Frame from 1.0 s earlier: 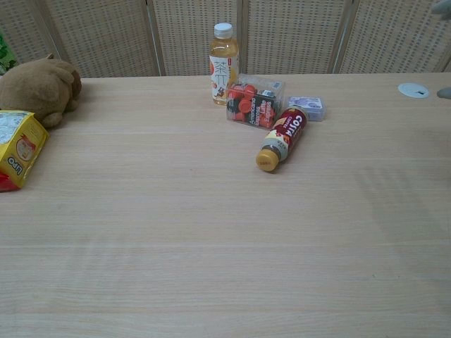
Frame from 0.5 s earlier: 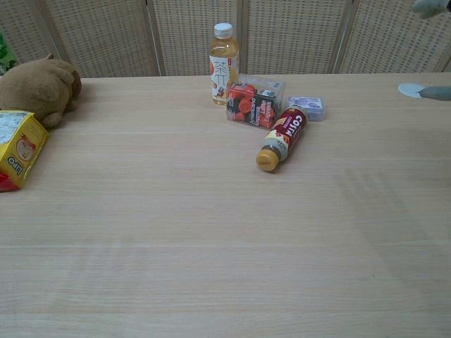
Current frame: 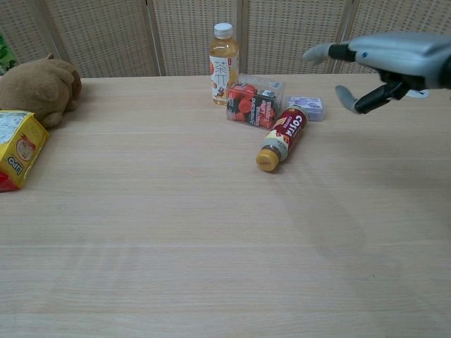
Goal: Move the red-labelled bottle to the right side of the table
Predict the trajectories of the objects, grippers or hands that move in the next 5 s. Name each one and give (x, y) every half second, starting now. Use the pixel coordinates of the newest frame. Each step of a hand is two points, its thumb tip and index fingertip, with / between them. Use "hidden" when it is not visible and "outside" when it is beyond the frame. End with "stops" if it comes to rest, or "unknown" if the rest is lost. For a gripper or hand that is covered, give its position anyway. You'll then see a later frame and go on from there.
red-labelled Costa coffee bottle: (283, 137) (283, 137) (290, 137) (319, 144) (364, 159) (406, 173) (424, 179) (427, 180) (432, 182) (429, 181) (419, 177)
five-fingered robot hand: (338, 87)/(304, 58) (296, 130)/(268, 107) (295, 153)/(268, 133) (330, 154)/(302, 131) (360, 151)/(321, 115) (391, 165)/(336, 118) (415, 173)/(358, 128) (422, 179)/(360, 129) (446, 186)/(387, 139) (449, 205)/(376, 165) (425, 209)/(364, 177)

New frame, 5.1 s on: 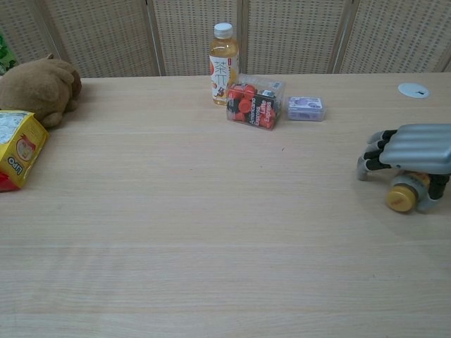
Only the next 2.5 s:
red-labelled Costa coffee bottle: (417, 176) (417, 171) (415, 163) (396, 142) (376, 105) (358, 45)
five-fingered robot hand: (419, 208)/(362, 179) (411, 205)/(383, 182) (402, 192)/(385, 170) (376, 158)/(370, 137) (350, 106)/(356, 84) (331, 39)/(340, 21)

